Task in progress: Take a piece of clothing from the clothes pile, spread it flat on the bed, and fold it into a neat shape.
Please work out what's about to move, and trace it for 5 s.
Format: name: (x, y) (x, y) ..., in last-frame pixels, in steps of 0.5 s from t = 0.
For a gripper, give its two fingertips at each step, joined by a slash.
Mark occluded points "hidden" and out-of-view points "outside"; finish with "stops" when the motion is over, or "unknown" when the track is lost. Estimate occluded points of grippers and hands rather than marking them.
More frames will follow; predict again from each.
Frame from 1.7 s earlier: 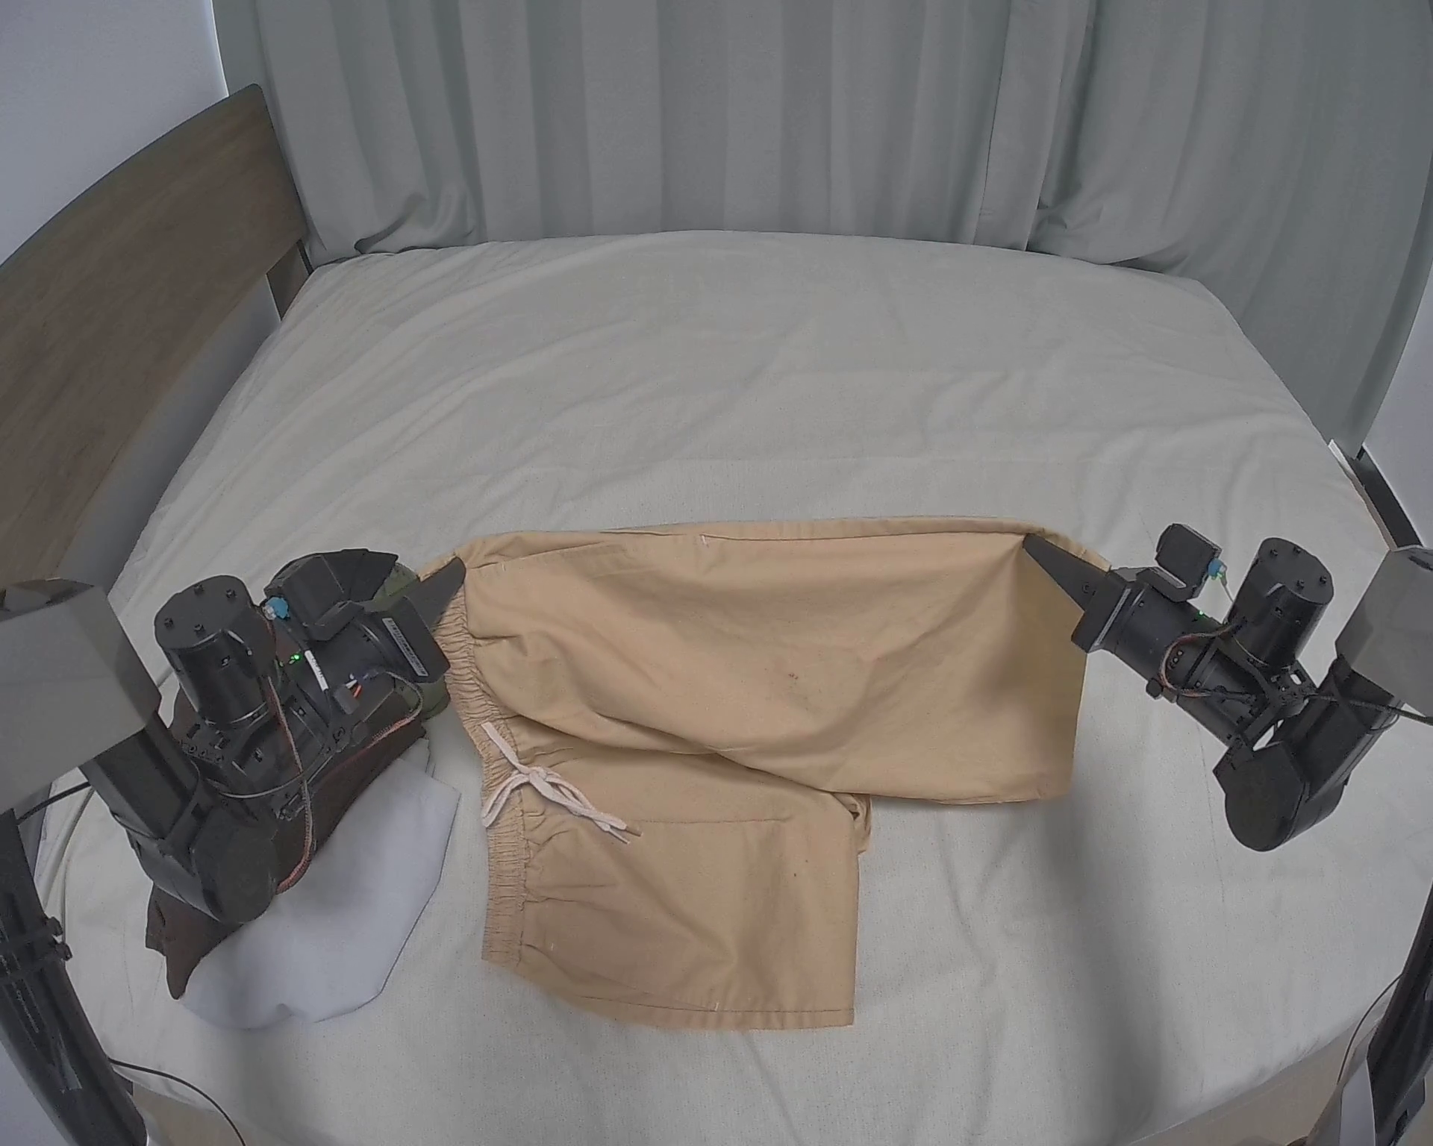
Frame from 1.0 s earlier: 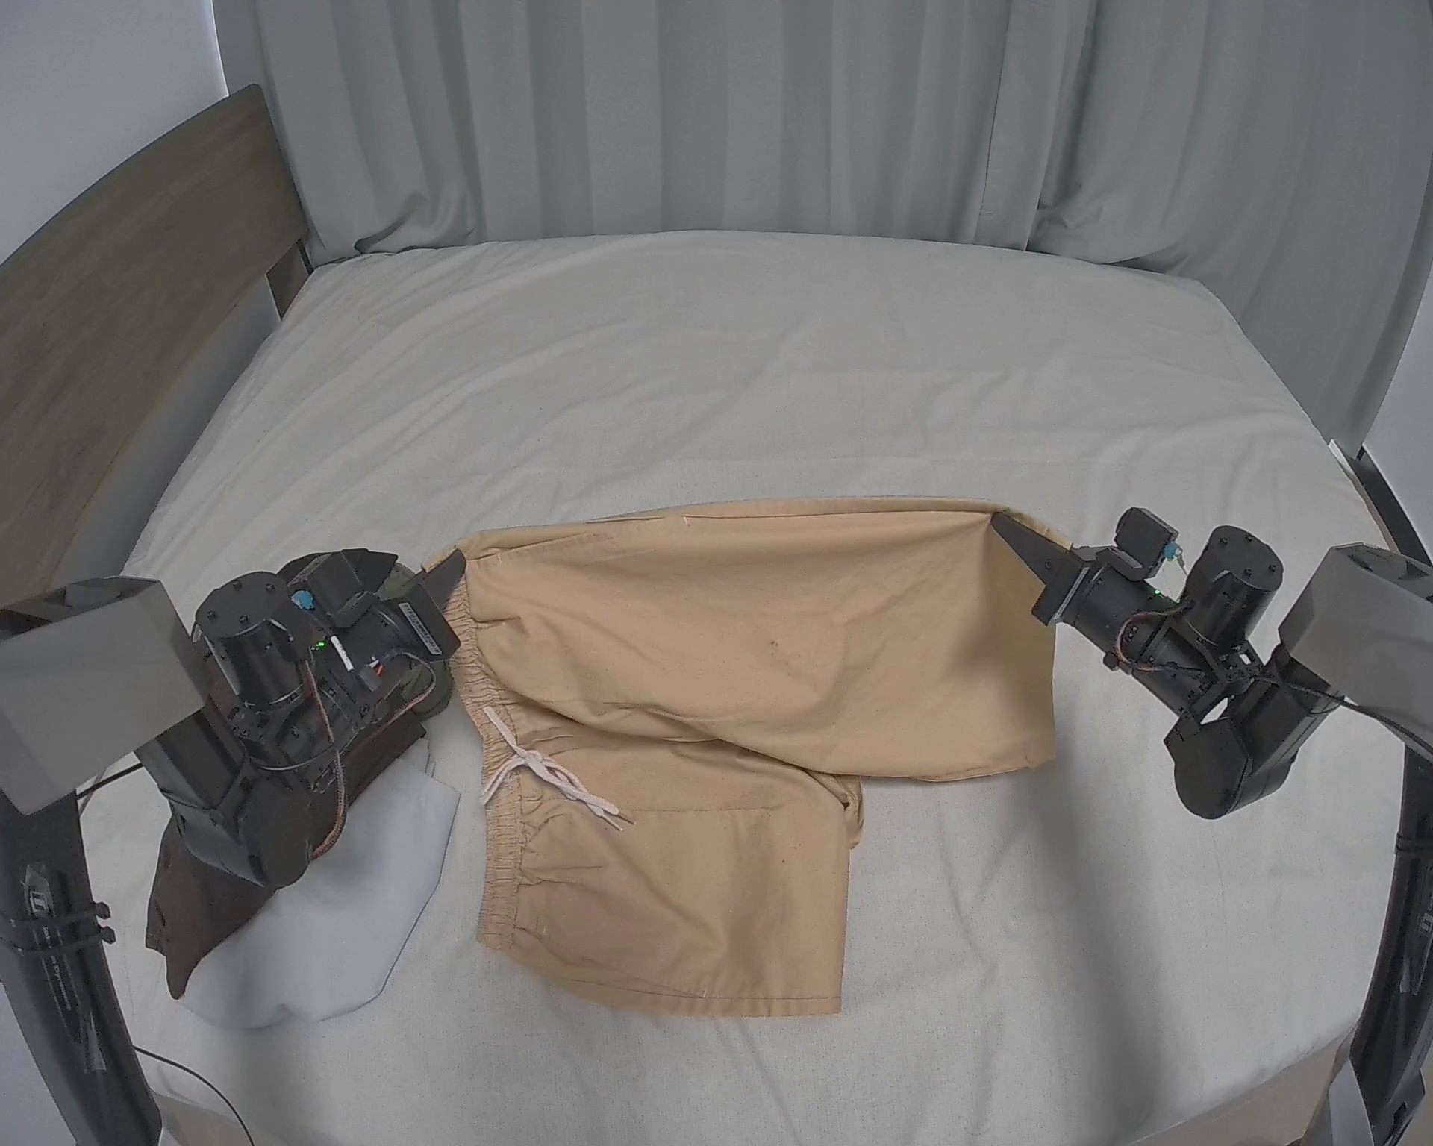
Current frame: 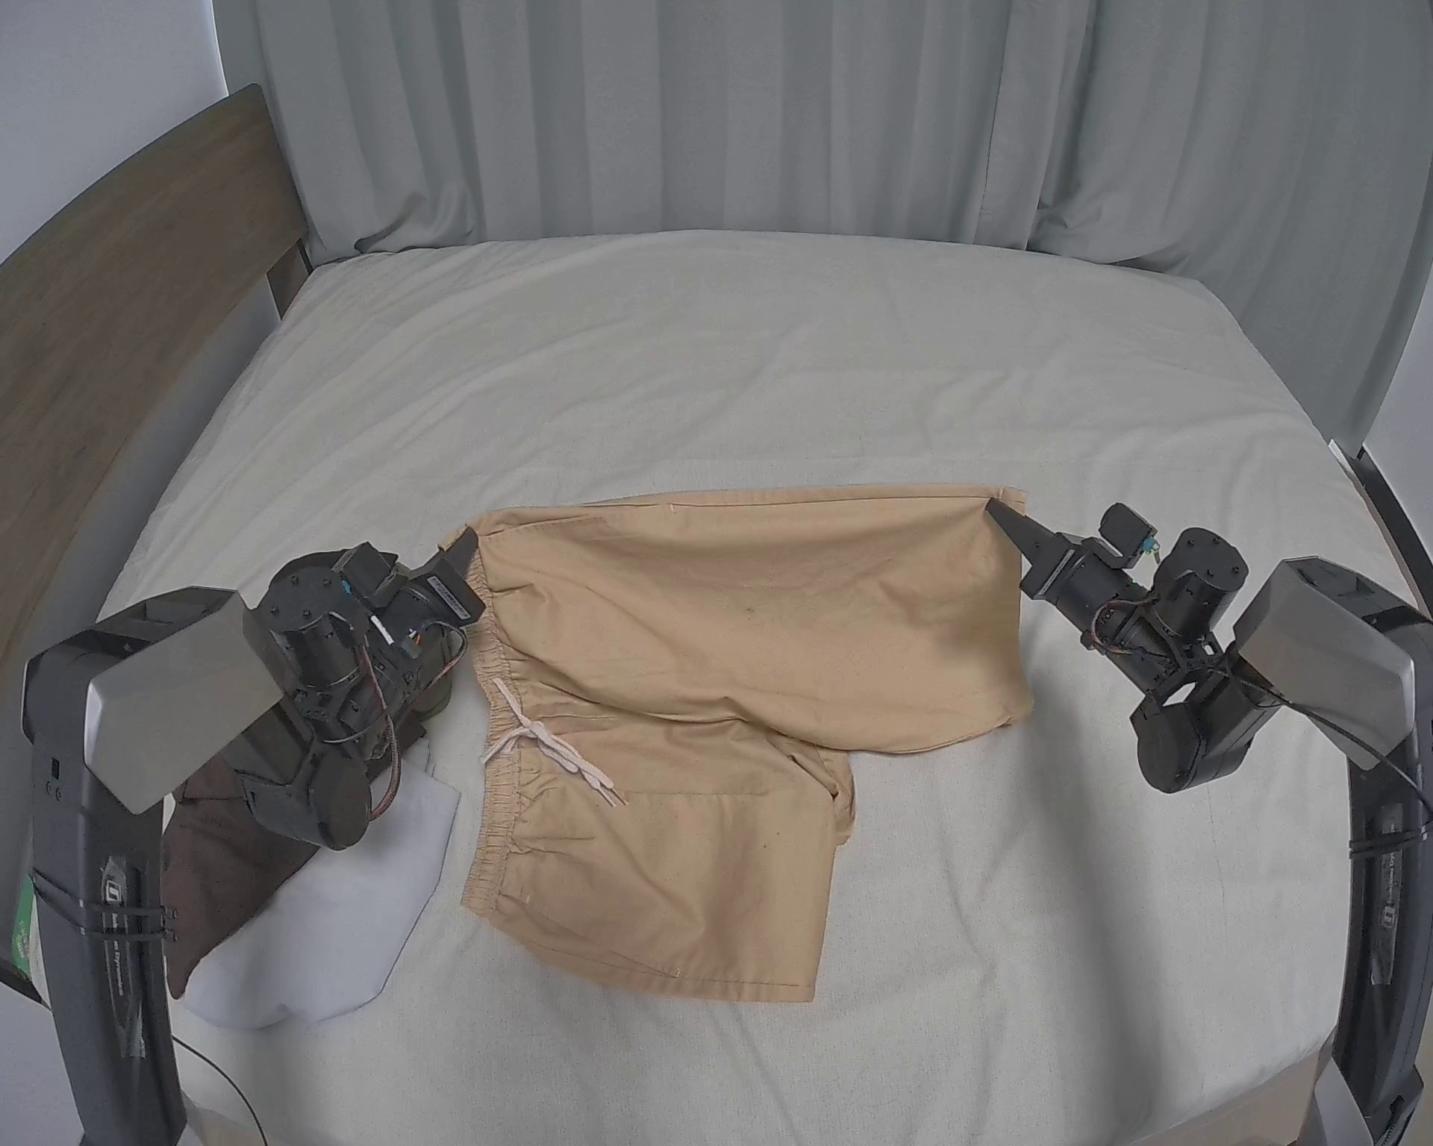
tan drawstring shorts: (716, 712) (715, 712) (711, 719) (707, 732) (702, 745) stops
robot's left gripper: (467, 541)/(470, 539) (473, 540)/(477, 538) (452, 562)/(518, 531) (445, 618)/(514, 588) (406, 643)/(474, 624) (405, 647)/(484, 654) (416, 661)/(501, 702) (427, 664)/(512, 730) stops
robot's right gripper: (995, 501)/(997, 501) (988, 496)/(990, 497) (965, 505)/(1014, 517) (955, 593)/(1005, 600) (952, 690)/(999, 689) (925, 731)/(974, 729) (893, 740)/(943, 750) (866, 738)/(917, 763) (856, 758)/(906, 789) (836, 786)/(881, 828) (833, 766)/(872, 817)

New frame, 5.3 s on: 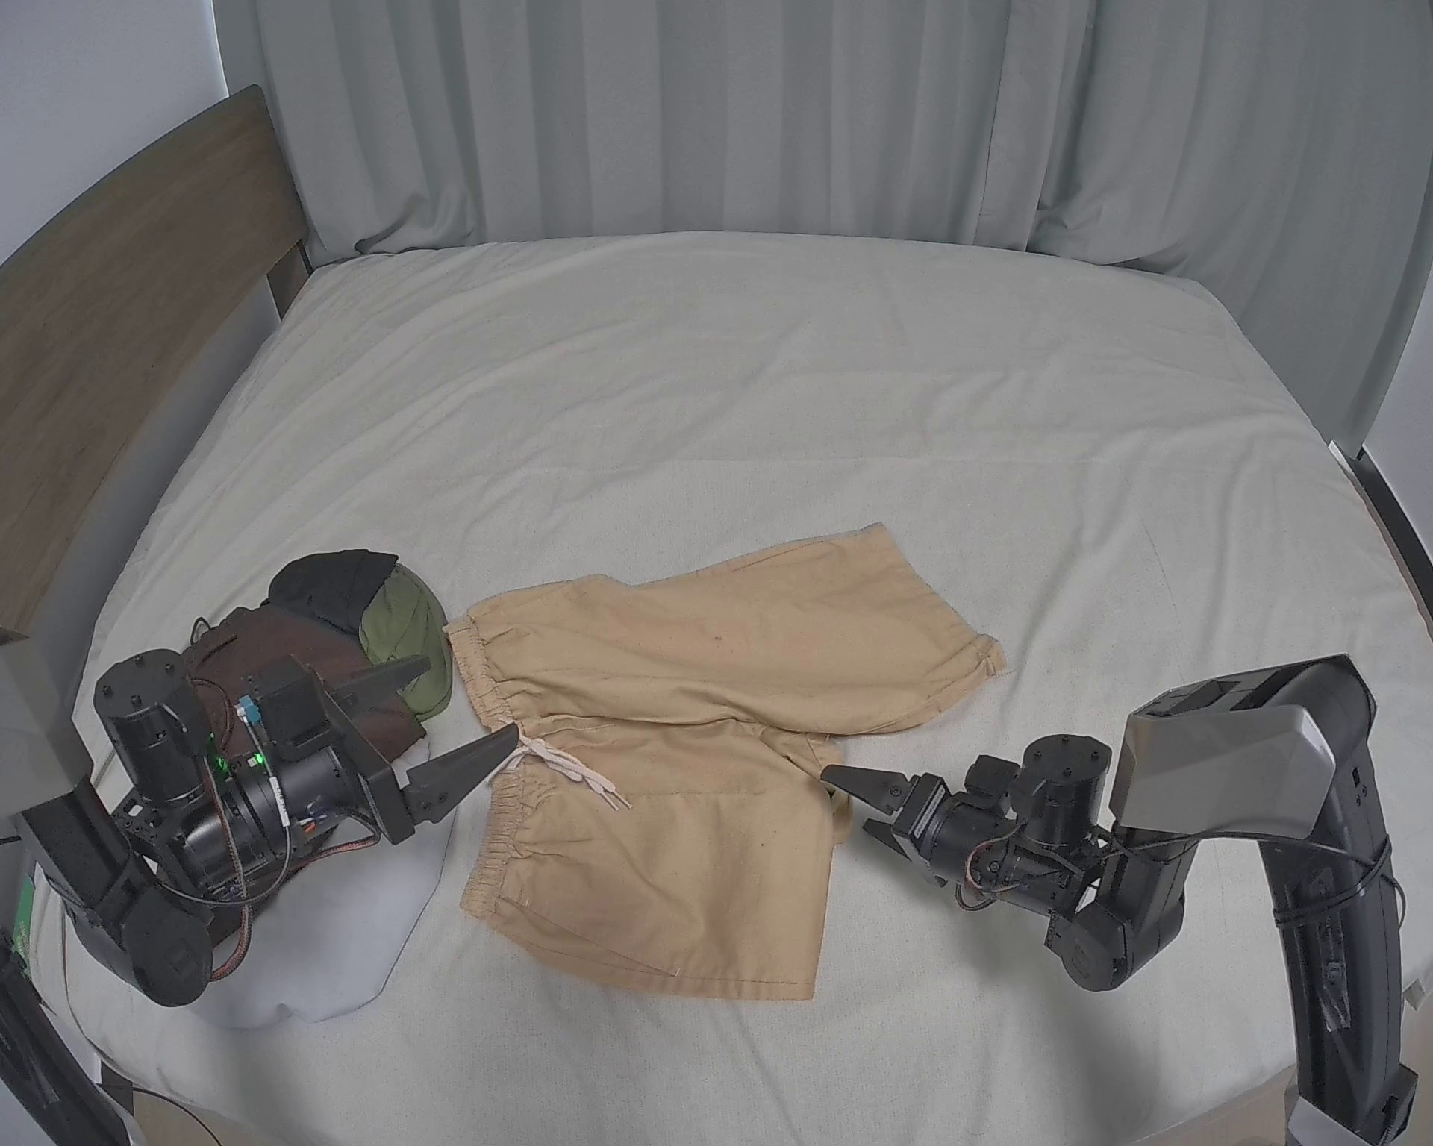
robot's right gripper: (828, 768)/(867, 819) (845, 792)/(847, 795) (846, 800)/(861, 813) (823, 766)/(862, 819) (834, 789)/(838, 793) (848, 800)/(849, 803) (872, 789)/(874, 791) (875, 762)/(877, 764) (864, 751)/(866, 752) (852, 752)/(868, 762) (858, 802)/(922, 795)

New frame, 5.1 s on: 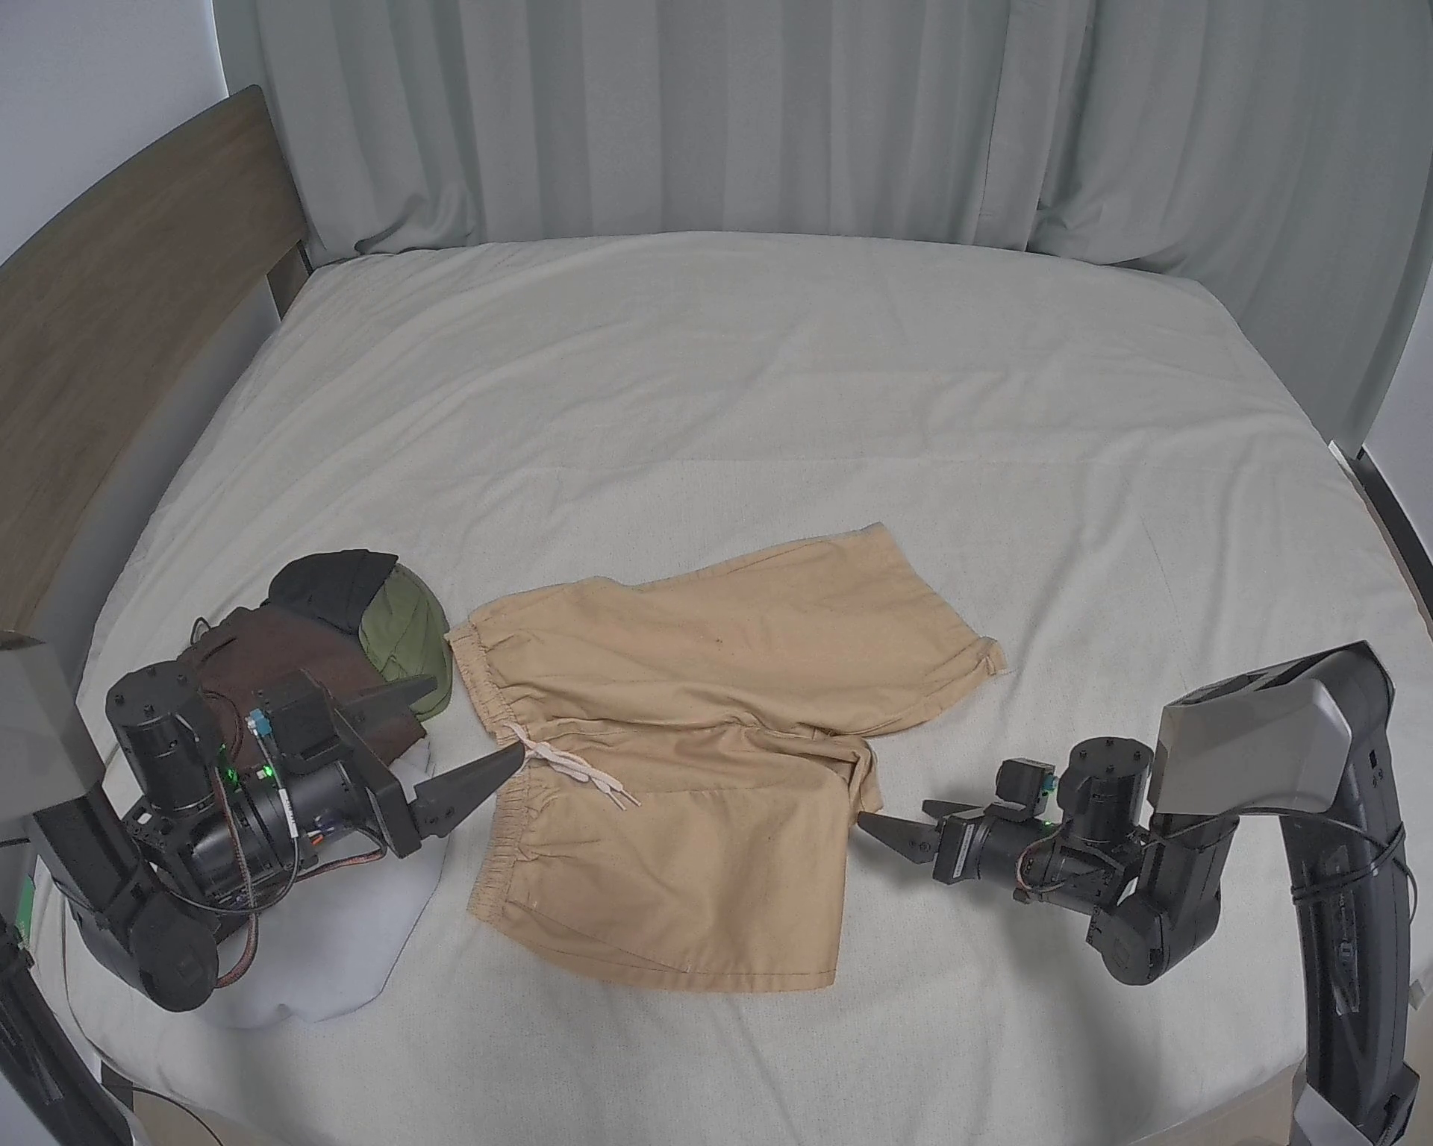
robot's right gripper: (863, 812)/(926, 802) (850, 806)/(913, 786) (834, 801)/(897, 779) (845, 785)/(864, 777) (857, 788)/(860, 787) (859, 750)/(862, 749) (858, 738)/(861, 737) (846, 778)/(911, 754) (871, 845)/(931, 807) (838, 845)/(901, 807) (832, 851)/(876, 823)

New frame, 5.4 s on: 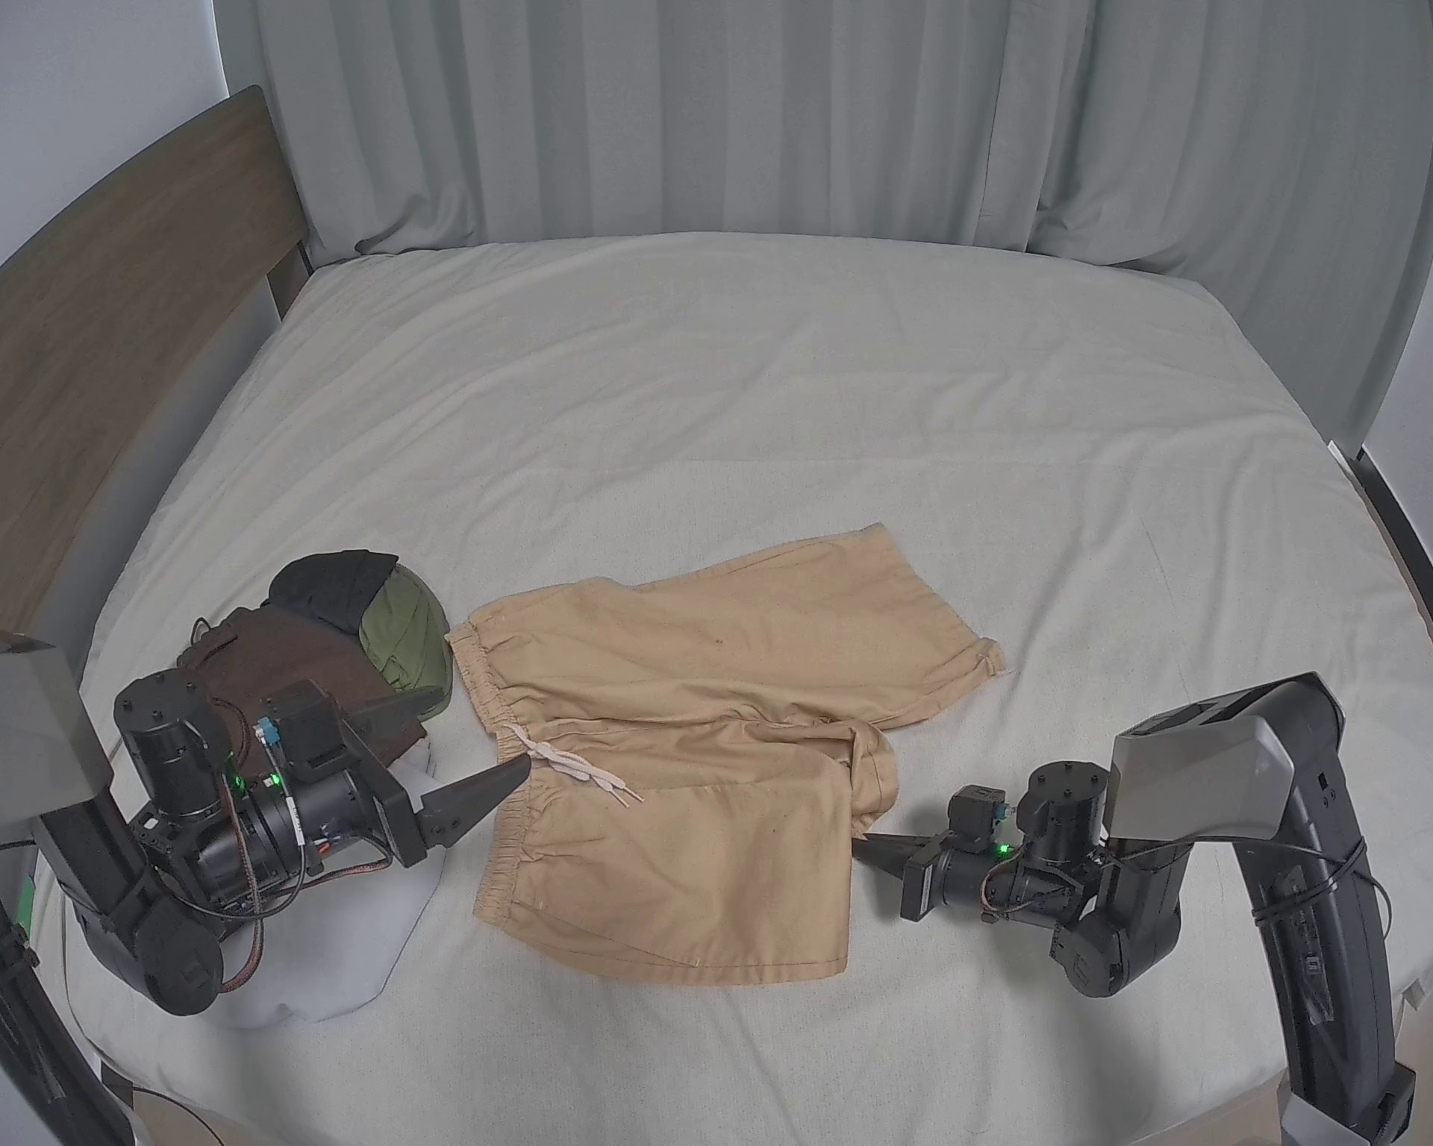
tan drawstring shorts: (712, 745) (716, 745) (725, 748) (729, 746) (732, 745) stops
robot's right gripper: (854, 838)/(859, 835) (907, 822)/(912, 819) (966, 793)/(971, 790) (992, 740)/(996, 737) (996, 704)/(999, 701) (1011, 666)/(1014, 662) (1040, 643)/(1044, 640) (1015, 649)/(1019, 646) (1000, 657)/(1020, 645) (987, 736)/(1044, 703) (960, 769)/(1019, 738)

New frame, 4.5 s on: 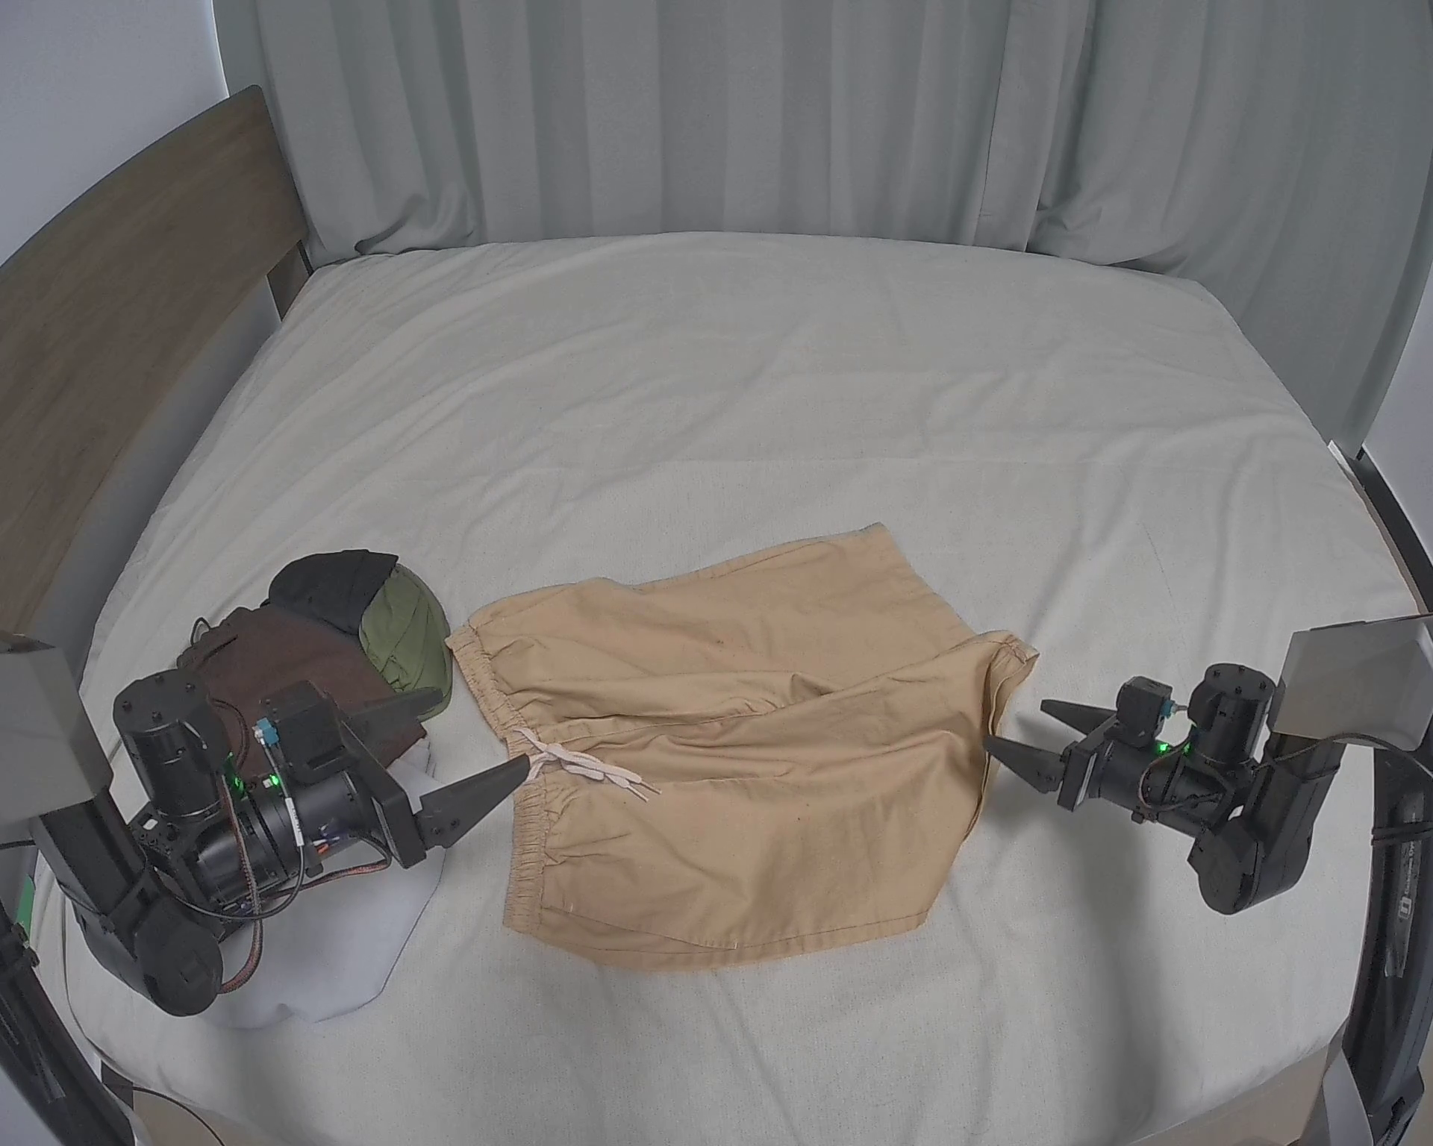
robot's right gripper: (987, 736)/(1044, 703) (960, 769)/(1019, 738) (1001, 755)/(1004, 753) (1025, 738)/(1028, 736) (1035, 725)/(1038, 724) (1002, 771)/(1051, 741) (992, 833)/(1042, 803) (986, 834)/(1035, 806) (1004, 821)/(1007, 819) (1032, 821)/(1034, 819) (1040, 831)/(1044, 828)

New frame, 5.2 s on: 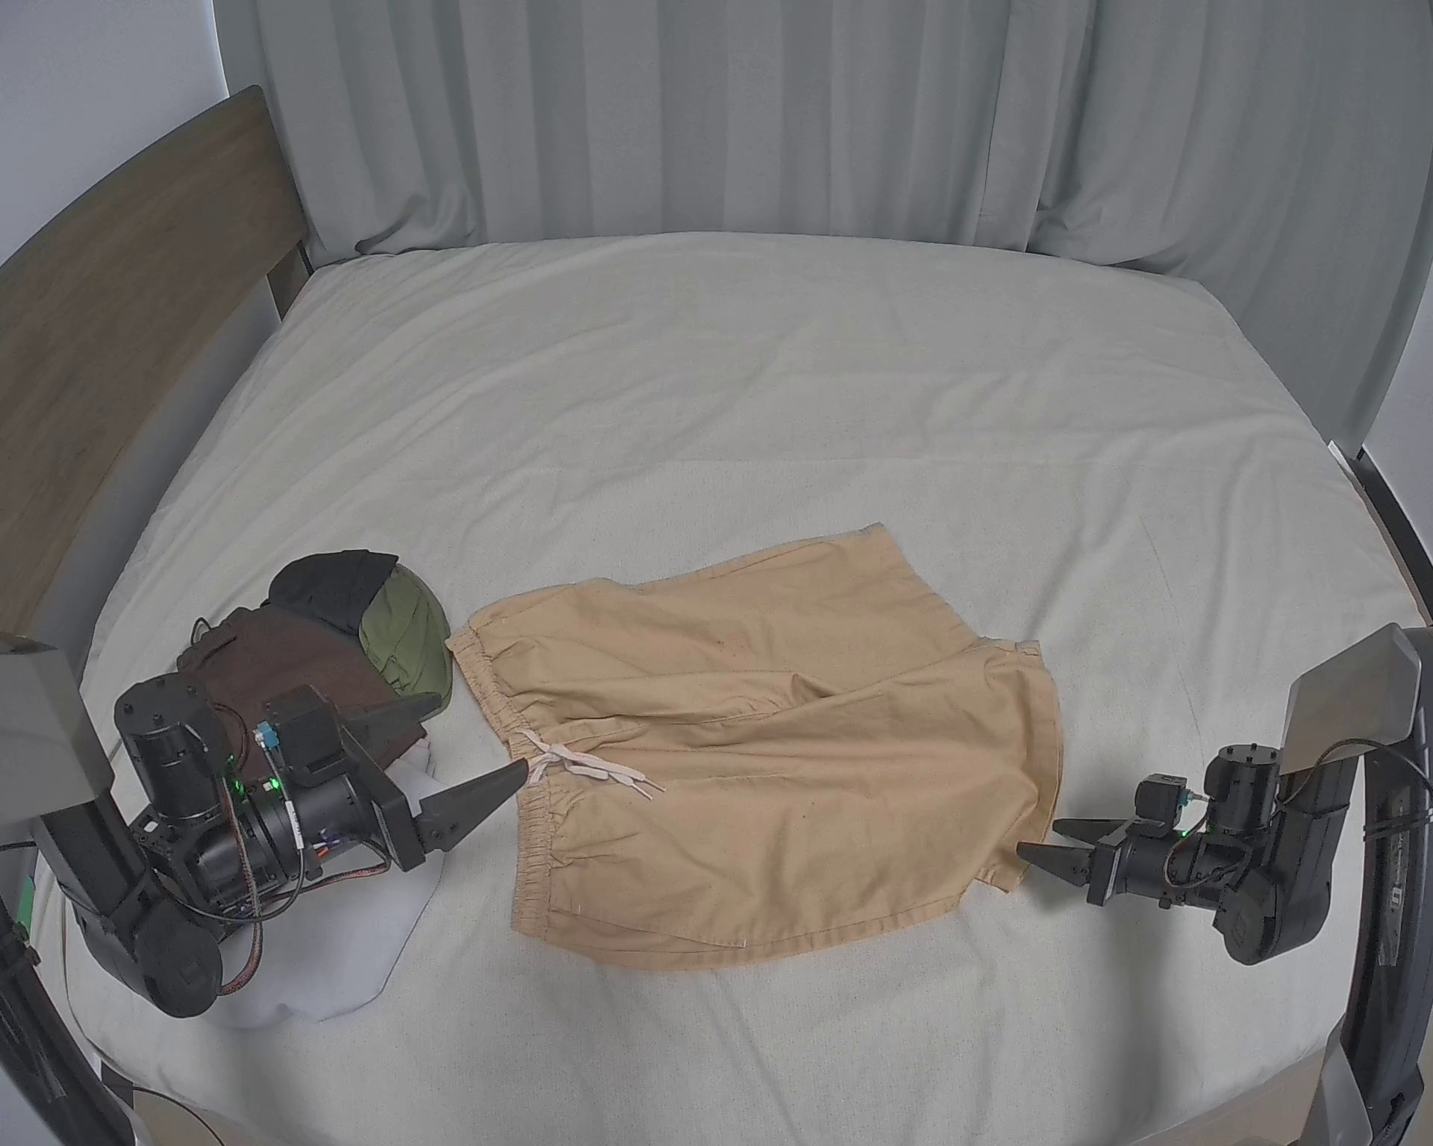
robot's left gripper: (441, 703)/(523, 769) (441, 703)/(523, 769) (441, 703)/(522, 769) (440, 705)/(522, 770) (446, 760)/(521, 798) (464, 824)/(536, 854) (475, 868)/(546, 890) (495, 901)/(566, 913) (519, 914)/(592, 915) (549, 918)/(558, 918) (528, 934)/(534, 934)
robot's right gripper: (1022, 843)/(1056, 822) (982, 883)/(1032, 849) (1002, 872)/(1008, 869) (1025, 886)/(1028, 884) (1035, 886)/(1037, 884) (1033, 889)/(1036, 888) (1032, 896)/(1035, 894) (1031, 897)/(1034, 895) (1031, 898)/(1034, 896) (1031, 900)/(1034, 898) (1034, 920)/(1036, 918)

